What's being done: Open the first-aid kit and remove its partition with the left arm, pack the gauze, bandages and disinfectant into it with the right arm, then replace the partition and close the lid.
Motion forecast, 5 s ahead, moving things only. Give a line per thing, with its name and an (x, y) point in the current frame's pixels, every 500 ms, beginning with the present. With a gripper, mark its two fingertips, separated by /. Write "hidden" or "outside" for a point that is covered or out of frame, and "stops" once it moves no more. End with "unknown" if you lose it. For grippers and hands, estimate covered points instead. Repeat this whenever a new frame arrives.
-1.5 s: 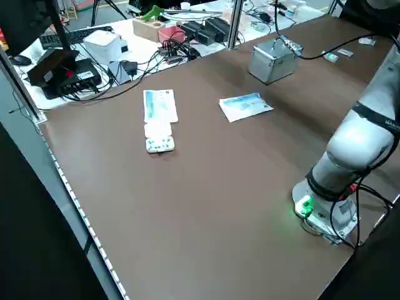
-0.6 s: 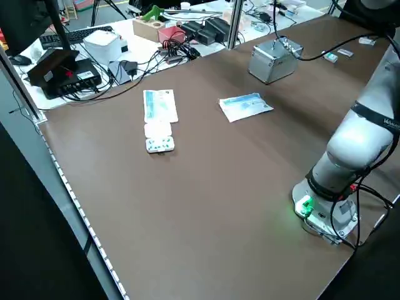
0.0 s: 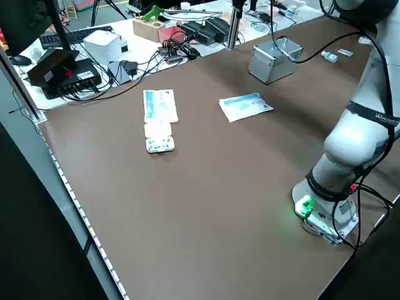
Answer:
left gripper: (238, 17)/(252, 11) (251, 22)/(267, 16) (264, 26)/(281, 21) (274, 30)/(293, 26) (278, 34)/(296, 35) (281, 39)/(298, 43) (280, 40)/(296, 43) (279, 41)/(293, 43) (281, 41)/(290, 43) stops

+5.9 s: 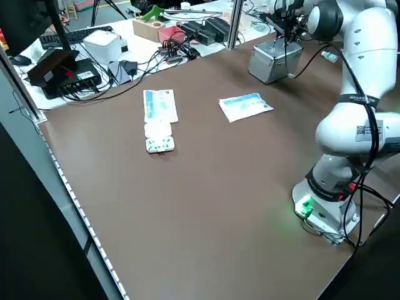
left gripper: (284, 41)/(287, 42) (285, 40)/(288, 41) (286, 39)/(289, 39) (287, 37)/(290, 38) (291, 37)/(294, 37) (294, 39)/(297, 38) (297, 40)/(300, 39) (299, 42)/(302, 41) (302, 43)/(305, 42) (303, 44)/(307, 43) (302, 44)/(309, 43)

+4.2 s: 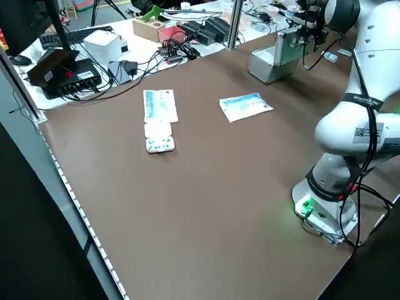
left gripper: (303, 44)/(306, 43) (302, 44)/(308, 43) (301, 44)/(310, 43) (293, 43)/(304, 41) (284, 42)/(298, 38) (277, 39)/(293, 36) (285, 21)/(301, 24) (276, 25)/(289, 25) (267, 29)/(277, 26) (266, 36)/(278, 33) (265, 43)/(279, 40)

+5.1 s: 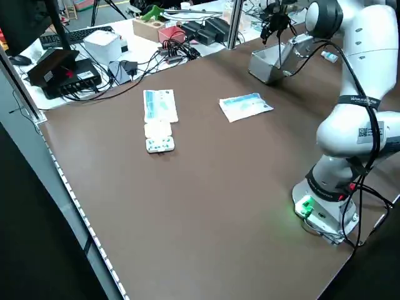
left gripper: (264, 44)/(279, 41) (265, 48)/(279, 44) (265, 51)/(279, 47) (266, 55)/(279, 50) (267, 56)/(279, 52) (268, 58)/(279, 53) (269, 59)/(279, 55) (271, 60)/(278, 56) (272, 60)/(277, 58) (273, 59)/(276, 58) (274, 56)/(276, 55)
right gripper: outside outside outside (325, 41)/(337, 35) (325, 46)/(337, 40) (325, 50)/(336, 45) (325, 54)/(336, 49) (325, 57)/(336, 52) (326, 59)/(335, 54) stops

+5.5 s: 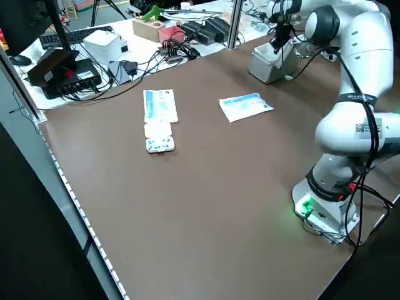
white partition tray: (276, 52) (272, 37) (267, 22) (243, 27) (219, 32) (213, 51) (209, 64) (209, 69) (209, 73) stops
small white disinfectant bottle: (329, 56) hidden hidden hidden hidden hidden (273, 61) (273, 63) stops
left gripper: (274, 54)/(277, 52) (269, 39)/(271, 38) (263, 25)/(266, 24) (240, 30)/(242, 28) (217, 34)/(219, 33) (209, 53)/(212, 52) (204, 64)/(208, 62) (201, 63)/(209, 61) (198, 62)/(211, 59) outside outside
right gripper: (328, 59)/(333, 55) (322, 46)/(327, 42) (317, 32)/(321, 29) (303, 34)/(307, 30) (289, 35)/(293, 31) (277, 52)/(282, 48) (272, 60)/(277, 56) (274, 53)/(281, 49) (276, 47)/(284, 42) (306, 44)/(314, 39) (335, 40)/(344, 37)

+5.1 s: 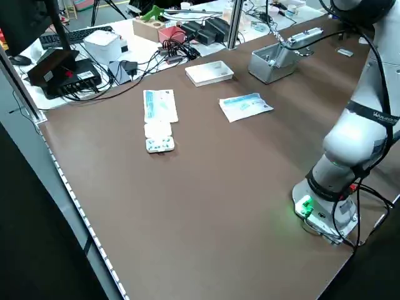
small flat bandage pack: (345, 52) (345, 52) (345, 52) (345, 52) (345, 52) (345, 52) (346, 52) (345, 52) (345, 51) (339, 44) (330, 35)
right gripper: (339, 40)/(348, 36) (341, 49)/(348, 46) (342, 53)/(349, 49) (342, 54)/(348, 50) (342, 55)/(348, 51) (343, 55)/(347, 51) (344, 54)/(347, 51) (343, 54)/(347, 50) (343, 53)/(346, 49) (337, 46)/(340, 42) (329, 36)/(332, 32)

